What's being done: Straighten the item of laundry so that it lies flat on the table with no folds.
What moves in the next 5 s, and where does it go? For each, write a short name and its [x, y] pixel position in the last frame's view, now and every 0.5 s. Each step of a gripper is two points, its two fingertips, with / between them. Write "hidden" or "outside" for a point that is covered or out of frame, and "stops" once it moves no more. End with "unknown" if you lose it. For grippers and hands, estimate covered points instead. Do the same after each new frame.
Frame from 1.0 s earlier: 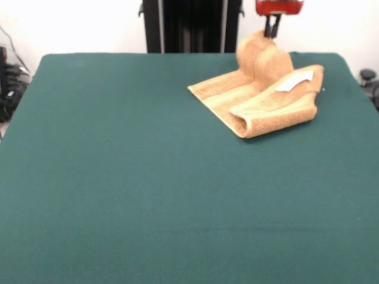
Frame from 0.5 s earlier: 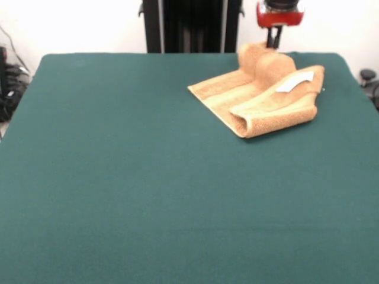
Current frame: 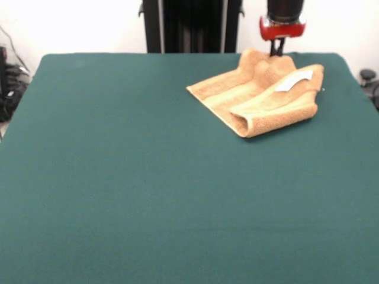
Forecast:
gripper: [277, 58]/[277, 58] [276, 58]/[276, 58] [275, 58]/[275, 58] [270, 53]/[254, 52] [256, 32]/[238, 30] [253, 14]/[234, 10] [261, 34]/[241, 32] [275, 69]/[254, 70] [270, 74]/[250, 74] [267, 80]/[248, 80] [253, 92]/[233, 94]

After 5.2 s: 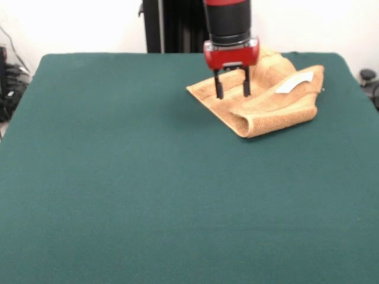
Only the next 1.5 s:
gripper: [247, 94]/[228, 96] [243, 97]/[223, 99] [250, 99]/[231, 102] [260, 101]/[241, 105]

